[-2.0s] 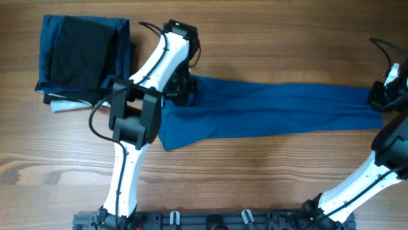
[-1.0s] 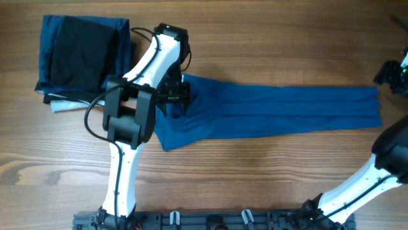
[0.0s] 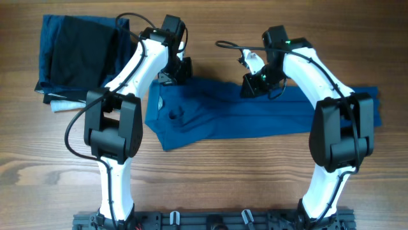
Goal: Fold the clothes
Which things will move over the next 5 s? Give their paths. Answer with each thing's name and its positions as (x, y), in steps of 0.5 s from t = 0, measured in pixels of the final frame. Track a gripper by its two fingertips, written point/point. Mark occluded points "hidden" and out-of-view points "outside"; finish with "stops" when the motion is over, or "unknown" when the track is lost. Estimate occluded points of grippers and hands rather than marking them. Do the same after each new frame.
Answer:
blue shirt: (255, 111) (255, 111) (255, 111) (255, 111) (255, 111) (255, 111) (255, 113) (254, 119) (253, 117) (251, 110) (247, 105)
robot's left gripper: (184, 82)/(184, 82) (184, 83)/(185, 83) (184, 83)/(184, 83) (184, 83)/(185, 83) (184, 83)/(185, 83) (184, 84)/(184, 84) (184, 84)/(184, 84) (189, 85)/(189, 85) (194, 103)/(194, 103) (184, 87)/(184, 87) (180, 84)/(180, 84)
robot's right gripper: (242, 95)/(244, 95) (240, 102)/(243, 102) (243, 114)/(246, 115) (248, 127)/(251, 128) (266, 97)/(268, 97) (270, 111)/(270, 111) (275, 128)/(275, 128) (275, 133)/(278, 133) (272, 128)/(276, 129) (268, 104)/(272, 105) (270, 114)/(283, 116)

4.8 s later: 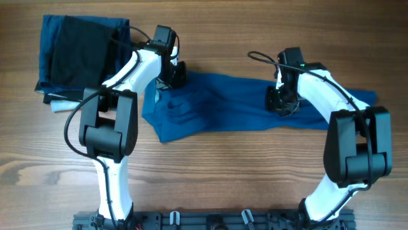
blue shirt: (249, 105) (243, 104) (239, 103) (237, 103) (237, 103) (237, 103) (237, 103) (237, 103) (237, 103) (237, 103) (233, 102)
robot's left gripper: (181, 85)/(181, 85) (175, 82)/(175, 82) (169, 81)/(169, 81) (167, 80)/(167, 80) (167, 80)/(167, 80) (167, 80)/(167, 80) stops
robot's right gripper: (267, 109)/(278, 111) (279, 126)/(293, 129) (284, 116)/(298, 122) (288, 99)/(292, 101) (300, 118)/(303, 119) (319, 122)/(324, 125) (321, 97)/(326, 101) (329, 112)/(334, 116) (353, 116)/(359, 122) (365, 89)/(375, 96) (348, 96)/(357, 100)

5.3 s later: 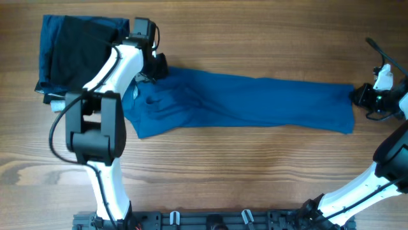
blue shirt: (230, 102) (229, 102) (229, 102) (229, 100) (229, 99) (229, 98) (229, 98) (229, 98) (261, 99) (276, 98) (260, 97)
robot's left gripper: (155, 75)/(161, 74) (151, 66)/(162, 63) (151, 67)/(162, 64) (151, 67)/(162, 64) (168, 60)/(169, 60) (203, 85)/(203, 85) (198, 84)/(198, 84) (198, 81)/(198, 81) (156, 55)/(157, 55) (141, 61)/(143, 61) (141, 61)/(142, 60)
robot's right gripper: (349, 95)/(351, 96) (344, 91)/(352, 95) (341, 89)/(342, 89) (347, 78)/(352, 80) (354, 58)/(378, 68) (340, 84)/(359, 92) (334, 92)/(351, 96) (338, 92)/(339, 92) (373, 100)/(373, 100) (382, 87)/(382, 87) (336, 71)/(337, 71)

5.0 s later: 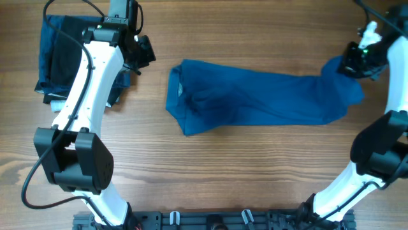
blue shirt: (260, 97) (245, 97) (238, 96) (237, 97) (237, 97) (237, 97) (237, 97) (237, 97) (237, 97) (251, 97) (293, 95)
robot's right gripper: (336, 71)/(337, 71) (296, 69)/(297, 69) (267, 72)/(267, 72) (262, 74)/(262, 74) (239, 77)/(252, 79) (278, 81)/(294, 85) (311, 87)/(323, 92) (301, 96)/(312, 100) (301, 97)/(303, 98) (322, 91)/(323, 91) (366, 76)/(366, 77)

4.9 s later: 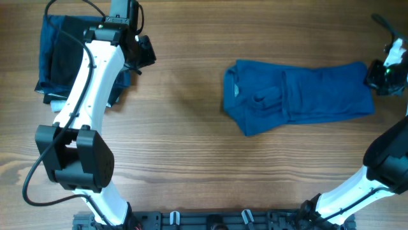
blue shirt: (296, 95) (281, 92) (270, 93) (263, 95) stops
robot's left gripper: (136, 62)/(148, 59) (136, 63)/(148, 59) (136, 63)/(148, 59) (136, 63)/(148, 60) (136, 64)/(148, 60) (136, 64)/(148, 60) (136, 64)/(148, 60) (136, 64)/(148, 60) (186, 42)/(186, 42) (245, 63)/(245, 63) (244, 78)/(244, 78)
robot's right gripper: (366, 82)/(366, 82) (321, 57)/(322, 57) (271, 63)/(271, 63) (245, 74)/(245, 74) (240, 82)/(241, 82) (240, 80)/(240, 80) (240, 82)/(240, 82) (226, 80)/(241, 82) (277, 65)/(285, 67) (284, 68)/(287, 68) (282, 73)/(284, 73)

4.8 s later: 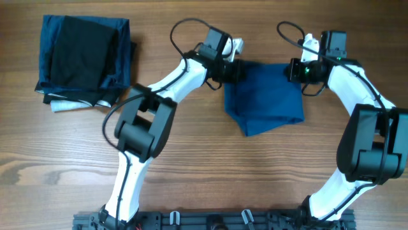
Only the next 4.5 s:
robot's left gripper: (246, 76)/(246, 76) (243, 72)/(243, 72) (250, 63)/(251, 63) (259, 105)/(259, 105) (262, 87)/(262, 87) (254, 102)/(254, 102) (242, 121)/(242, 121) (229, 82)/(251, 87) (222, 81)/(246, 87) (222, 82)/(249, 91)
robot's right gripper: (284, 72)/(286, 73) (282, 72)/(286, 73) (288, 91)/(289, 91) (279, 119)/(280, 119) (287, 76)/(288, 76) (290, 69)/(290, 69) (287, 71)/(288, 72) (332, 52)/(361, 65) (342, 58)/(372, 72) (342, 58)/(372, 72)

